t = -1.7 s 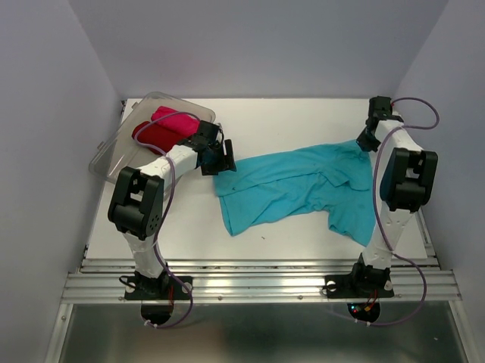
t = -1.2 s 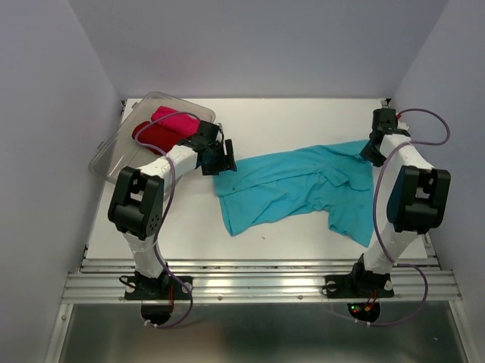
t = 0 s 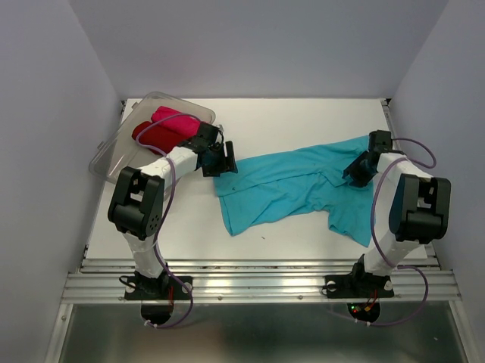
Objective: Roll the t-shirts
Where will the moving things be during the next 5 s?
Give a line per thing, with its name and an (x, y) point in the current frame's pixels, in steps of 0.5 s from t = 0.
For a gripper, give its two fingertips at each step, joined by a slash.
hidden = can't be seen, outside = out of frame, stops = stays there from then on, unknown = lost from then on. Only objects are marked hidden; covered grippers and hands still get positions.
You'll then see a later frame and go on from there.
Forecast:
robot's left gripper: (221, 175)/(237, 171) (220, 176)/(237, 172) (220, 174)/(237, 171) (222, 173)/(239, 170) (226, 168)/(243, 165) (226, 169)/(243, 166) (226, 169)/(243, 166) (226, 169)/(243, 166) (227, 169)/(243, 166) (231, 170)/(247, 167) (230, 172)/(246, 169)
robot's right gripper: (344, 177)/(350, 183) (350, 176)/(350, 176) (352, 181)/(352, 181) (357, 181)/(366, 188) (365, 185)/(372, 191) (365, 190)/(369, 193) (369, 189)/(369, 189) (376, 190)/(376, 190) (371, 198)/(376, 202) (370, 157)/(372, 159) (364, 152)/(366, 153)

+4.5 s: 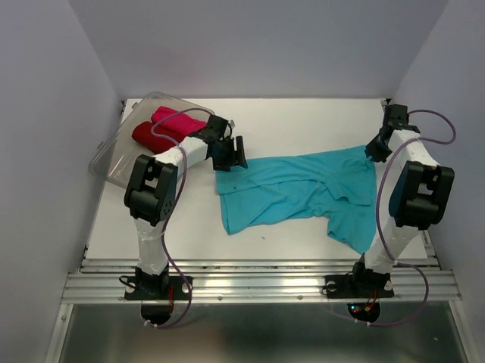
turquoise t-shirt: (307, 191) (307, 189) (308, 188) (309, 185) (310, 175) (311, 167) stops
robot's left gripper: (231, 170)/(247, 167) (230, 172)/(246, 169) (229, 172)/(245, 169) (229, 171)/(245, 168) (229, 162)/(244, 160) (228, 157)/(244, 155) (225, 164)/(244, 163) (229, 205)/(248, 202) (241, 206)/(247, 205) (239, 202)/(239, 202) (238, 198)/(238, 198)
robot's right gripper: (370, 157)/(372, 159) (364, 152)/(366, 153) (366, 150)/(368, 151) (368, 157)/(369, 158) (371, 145)/(373, 146) (365, 136)/(372, 141) (369, 156)/(379, 164) (361, 195)/(374, 206) (358, 200)/(370, 213) (359, 215)/(366, 227) (365, 215)/(370, 224)

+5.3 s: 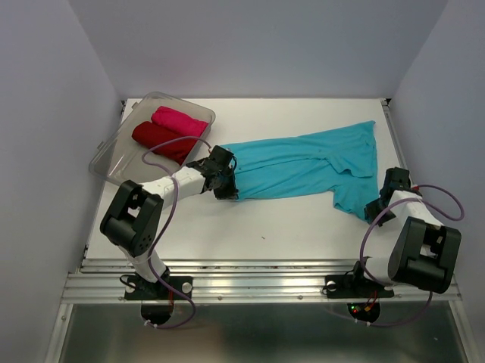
robot's left gripper: (237, 197)/(237, 197) (237, 197)/(237, 197) (234, 190)/(234, 190) (235, 183)/(235, 183) (235, 190)/(235, 190) (226, 200)/(234, 198) (226, 197)/(234, 195) (233, 199)/(236, 198) (229, 191)/(229, 191) (227, 193)/(238, 190) (234, 198)/(242, 196)
robot's right gripper: (368, 219)/(370, 221) (373, 211)/(373, 211) (384, 181)/(384, 181) (387, 159)/(387, 159) (386, 150)/(386, 150) (382, 164)/(382, 164) stops

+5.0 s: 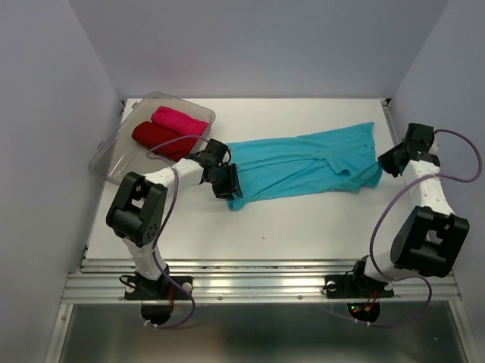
robot's left gripper: (234, 198)/(242, 196) (232, 199)/(242, 196) (238, 202)/(239, 202) (231, 197)/(231, 197) (229, 192)/(229, 192) (220, 189)/(231, 187) (218, 193)/(228, 190) (224, 200)/(231, 198) (222, 203)/(232, 199) (227, 204)/(227, 204) (225, 201)/(225, 201)

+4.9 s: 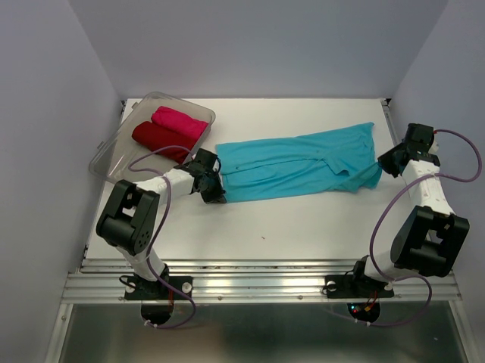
robot's left gripper: (225, 201)/(225, 201) (225, 194)/(225, 194) (224, 179)/(224, 179) (221, 177)/(221, 177) (219, 176)/(219, 176) (212, 173)/(225, 167) (219, 171)/(233, 166) (220, 170)/(234, 165) (221, 168)/(235, 163) (220, 168)/(234, 163) (225, 173)/(239, 169)
robot's right gripper: (382, 164)/(382, 164) (382, 163)/(382, 163) (384, 151)/(384, 151) (378, 144)/(378, 144) (373, 141)/(373, 141) (370, 137)/(377, 144) (351, 156)/(357, 161) (348, 161)/(354, 167) (352, 159)/(352, 159) (341, 148)/(341, 148) (336, 133)/(342, 138)

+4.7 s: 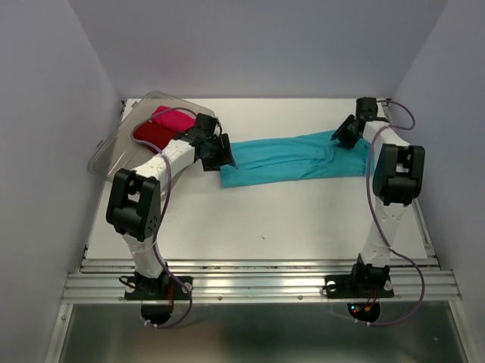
robot's left gripper: (221, 169)/(235, 165) (228, 168)/(242, 165) (231, 170)/(245, 167) (218, 185)/(235, 182) (220, 191)/(233, 187) (225, 187)/(225, 187) (224, 186)/(224, 186) (224, 185)/(224, 185) (220, 183)/(220, 183) (218, 182)/(218, 182) (218, 176)/(218, 176)
robot's right gripper: (333, 139)/(339, 145) (345, 137)/(346, 138) (373, 165)/(376, 168) (374, 164)/(382, 171) (379, 168)/(386, 177) (366, 173)/(371, 181) (368, 169)/(369, 173) (370, 169)/(370, 169) (376, 169)/(376, 169) (380, 171)/(380, 171) (384, 164)/(384, 164)

